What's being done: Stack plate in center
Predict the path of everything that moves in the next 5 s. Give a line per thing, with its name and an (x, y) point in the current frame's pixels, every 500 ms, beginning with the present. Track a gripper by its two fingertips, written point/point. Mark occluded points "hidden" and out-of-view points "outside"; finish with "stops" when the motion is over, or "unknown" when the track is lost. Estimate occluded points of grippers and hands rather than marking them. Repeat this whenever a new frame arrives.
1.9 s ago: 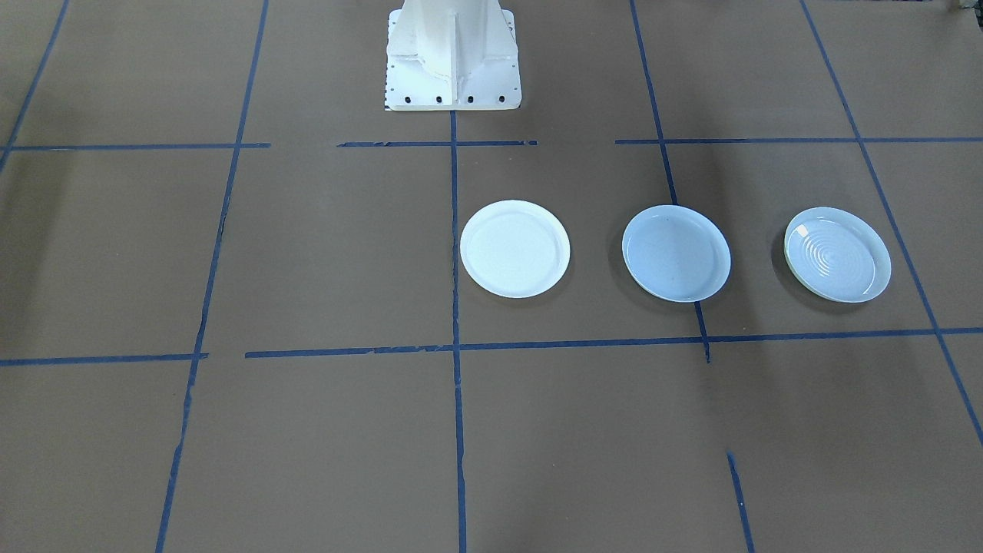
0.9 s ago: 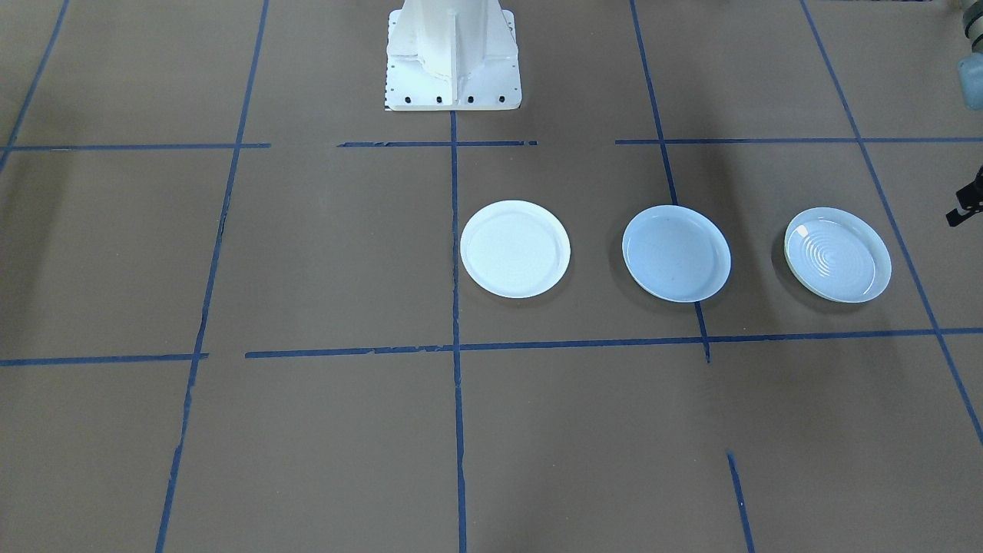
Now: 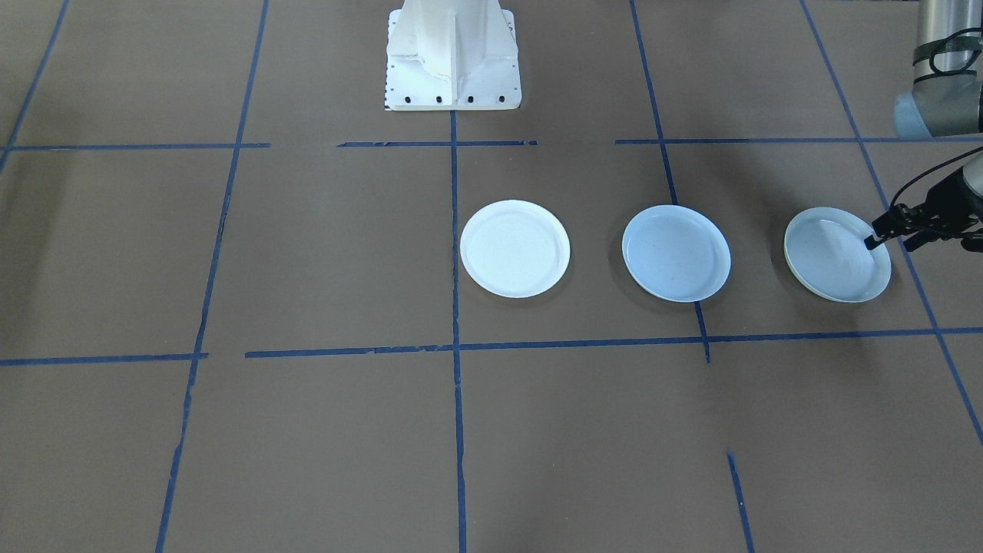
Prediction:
light blue plate: (837, 255) (837, 255) (835, 254) (816, 242) (797, 231) (749, 237) (699, 244) (679, 251) stops
black robot gripper: (866, 244)/(871, 247) (871, 247)/(875, 250) (874, 248)/(877, 251) (859, 237)/(861, 240) (844, 226)/(846, 230) (795, 228)/(797, 232) (744, 231)/(746, 234) (702, 233)/(707, 236) (629, 232)/(635, 236) (547, 230)/(552, 235) (550, 230)/(554, 233)

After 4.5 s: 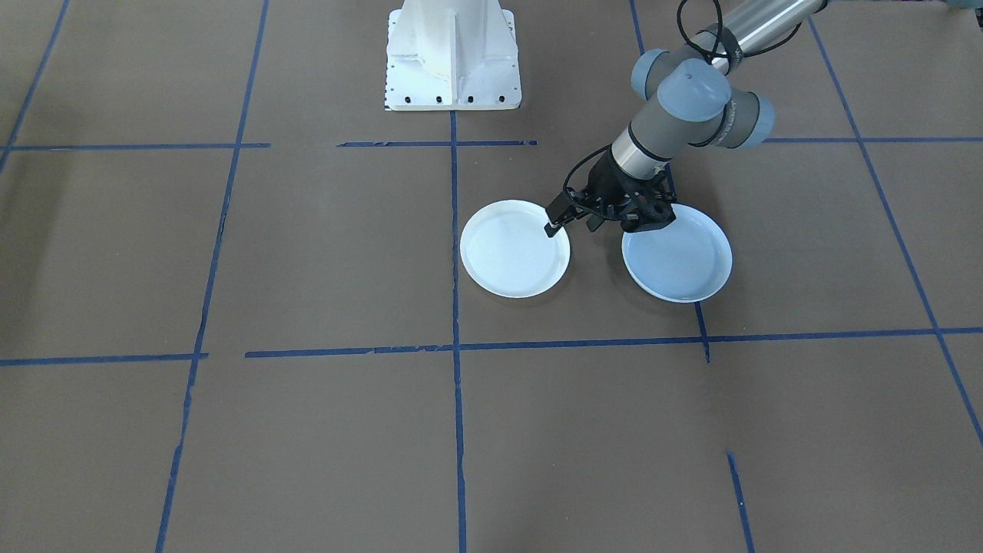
white plate: (515, 249) (513, 249) (513, 248) (530, 236) (565, 233) (620, 239) (675, 244) (683, 248) (677, 252) stops
black robot gripper: (547, 230)/(551, 235) (550, 230)/(554, 233) (555, 228)/(558, 231) (575, 223)/(578, 226) (612, 222)/(615, 225) (668, 226)/(671, 229) (724, 231)/(727, 234) (755, 236)/(759, 240) (777, 241)/(783, 246) (872, 244)/(878, 250) outside

